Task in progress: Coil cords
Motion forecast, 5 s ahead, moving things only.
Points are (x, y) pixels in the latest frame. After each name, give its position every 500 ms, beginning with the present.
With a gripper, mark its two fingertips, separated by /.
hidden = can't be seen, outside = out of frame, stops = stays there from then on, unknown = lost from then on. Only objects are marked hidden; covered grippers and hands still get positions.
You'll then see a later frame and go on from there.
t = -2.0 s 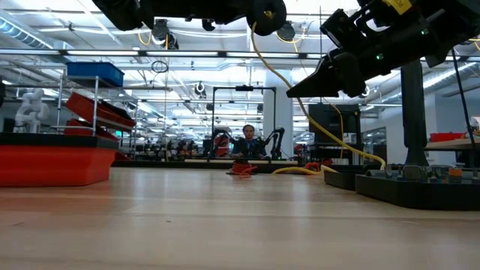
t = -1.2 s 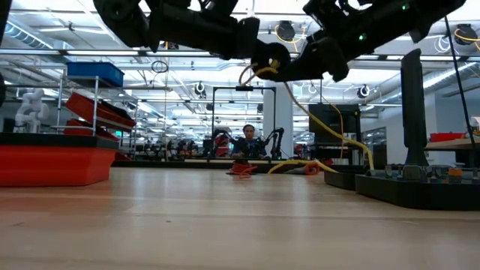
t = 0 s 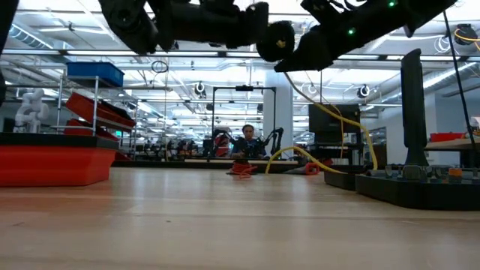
black spool: (276, 41) (278, 71) (280, 78) (284, 65) (286, 59) (285, 59) (284, 59) (284, 59) (286, 55) (289, 54) (292, 55)
yellow cable: (339, 118) (341, 117) (344, 115) (345, 114) (345, 112) (346, 110) (348, 109) (348, 108) (343, 109) (337, 110) (331, 111)
robot's left gripper: (273, 32)/(273, 32) (284, 56)/(284, 56) (287, 64)/(287, 64) (288, 47)/(288, 47) (287, 41)/(287, 41) (285, 45)/(285, 45) (286, 47)/(286, 47) (286, 47)/(286, 47) (288, 45)/(288, 45) (287, 23)/(287, 23) (288, 50)/(288, 50)
robot's right gripper: (277, 65)/(277, 65) (269, 62)/(269, 62) (295, 69)/(295, 69) (300, 76)/(300, 76) (311, 86)/(311, 85) (323, 84)/(322, 83) (332, 84)/(331, 83) (337, 89)/(336, 88) (334, 92)/(334, 92) (298, 89)/(298, 89) (279, 79)/(279, 79)

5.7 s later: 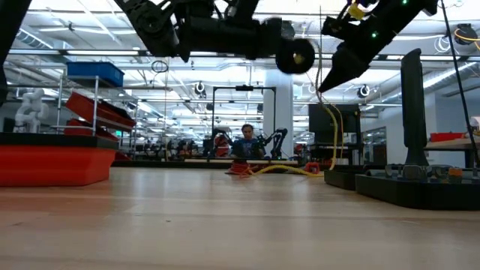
black spool: (295, 56) (292, 40) (288, 50) (282, 39) (281, 42) (281, 43) (281, 43) (281, 43) (281, 43) (282, 37) (284, 27)
yellow cable: (323, 113) (329, 102) (329, 104) (330, 102) (329, 104) (328, 105) (328, 105) (329, 104) (329, 104) (325, 104) (319, 103)
robot's left gripper: (295, 47)/(295, 47) (287, 22)/(287, 22) (289, 37)/(289, 37) (282, 29)/(282, 29) (281, 33)/(281, 33) (281, 33)/(281, 33) (281, 34)/(281, 34) (281, 34)/(281, 34) (282, 33)/(282, 33) (282, 34)/(282, 34) (285, 25)/(285, 25)
robot's right gripper: (319, 90)/(319, 90) (295, 84)/(295, 84) (331, 87)/(331, 87) (325, 74)/(325, 74) (323, 66)/(320, 69) (315, 67)/(312, 71) (312, 75)/(310, 77) (315, 72)/(313, 74) (309, 79)/(307, 80) (309, 80)/(308, 80) (315, 90)/(315, 90)

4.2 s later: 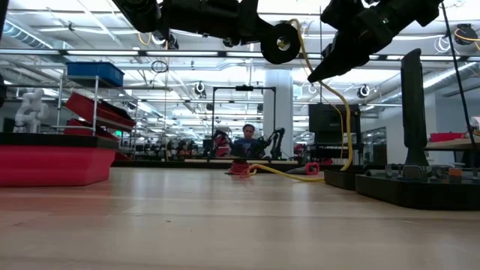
black spool: (281, 43) (283, 33) (284, 22) (282, 43) (280, 63) (273, 80) (274, 89) (279, 63) (278, 54) stops
yellow cable: (329, 104) (323, 104) (317, 103) (311, 109) (305, 116) (302, 120) (310, 119) (313, 110) (320, 103) (330, 96) (331, 96)
robot's left gripper: (282, 33)/(282, 33) (282, 36)/(282, 36) (284, 13)/(284, 13) (276, 34)/(276, 34) (276, 50)/(276, 50) (277, 68)/(277, 68) (277, 82)/(277, 82) (283, 40)/(283, 40) (279, 33)/(279, 33) (277, 41)/(277, 41) (278, 40)/(278, 40)
robot's right gripper: (310, 78)/(308, 79) (310, 80)/(310, 80) (301, 92)/(301, 92) (263, 90)/(263, 90) (270, 98)/(270, 98) (270, 91)/(270, 91) (286, 79)/(286, 79) (296, 80)/(296, 80) (304, 90)/(304, 90) (324, 81)/(323, 81) (331, 81)/(329, 82)

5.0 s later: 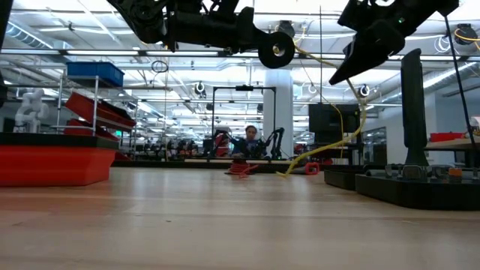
black spool: (277, 50) (277, 50) (277, 51) (277, 51) (278, 49) (283, 47) (285, 50) (285, 45) (284, 50) (283, 60) (282, 76)
yellow cable: (331, 96) (331, 96) (330, 96) (329, 97) (320, 98) (295, 101) (292, 102) (289, 100) (282, 98) (276, 99) (278, 105)
robot's left gripper: (278, 40)/(278, 40) (278, 41)/(278, 41) (278, 41)/(278, 41) (278, 42)/(278, 42) (278, 39)/(278, 39) (281, 41)/(281, 41) (284, 37)/(284, 37) (281, 36)/(281, 36) (281, 41)/(281, 41) (283, 50)/(283, 50) (284, 69)/(284, 69)
robot's right gripper: (331, 81)/(329, 82) (340, 84)/(339, 85) (339, 87)/(338, 88) (341, 87)/(340, 87) (333, 88)/(333, 88) (286, 94)/(286, 94) (296, 102)/(296, 102) (282, 94)/(282, 94) (274, 76)/(274, 76) (268, 66)/(268, 66) (265, 57)/(265, 57)

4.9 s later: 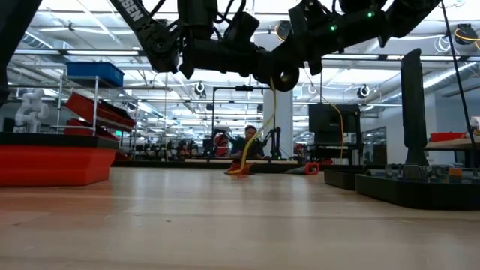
black spool: (282, 74) (283, 85) (282, 67) (282, 48) (281, 30) (274, 19) (274, 21) (273, 26) (274, 16) (276, 9) (281, 25)
yellow cable: (274, 103) (295, 110) (300, 100) (305, 91) (310, 81) (315, 60) (316, 58) (319, 59) (300, 58) (284, 58) (283, 68)
robot's left gripper: (284, 67)/(284, 67) (286, 76)/(286, 76) (287, 36)/(287, 36) (286, 27)/(286, 27) (284, 23)/(284, 23) (276, 6)/(276, 6) (276, 10)/(276, 10) (276, 16)/(276, 16) outside (277, 3)/(277, 2) (280, 16)/(280, 15)
robot's right gripper: (265, 56)/(265, 56) (298, 65)/(298, 65) (300, 65)/(300, 65) (302, 64)/(302, 64) (310, 72)/(310, 72) (311, 74)/(311, 74) (311, 70)/(310, 70) (316, 69)/(316, 69) (283, 74)/(283, 74) (275, 79)/(275, 79) (270, 66)/(270, 66)

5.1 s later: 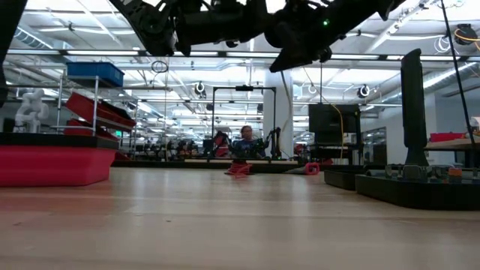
black spool: (282, 29) (285, 29) (284, 13) (277, 1) (274, 1) (276, 4) (279, 6) stops
yellow cable: (283, 70) (303, 69) (305, 60) (295, 46) (295, 37) (310, 31) (305, 38) stops
robot's left gripper: (281, 17)/(281, 17) (287, 23)/(287, 22) (287, 7)/(287, 7) outside outside outside outside stops
robot's right gripper: (272, 69)/(272, 69) (292, 86)/(292, 86) (303, 82)/(303, 82) (285, 60)/(285, 60) (279, 38)/(280, 38) (298, 32)/(298, 32) (322, 39)/(323, 39) (319, 32)/(320, 32) (320, 33)/(321, 32) (320, 36)/(322, 35) (318, 39)/(319, 39)

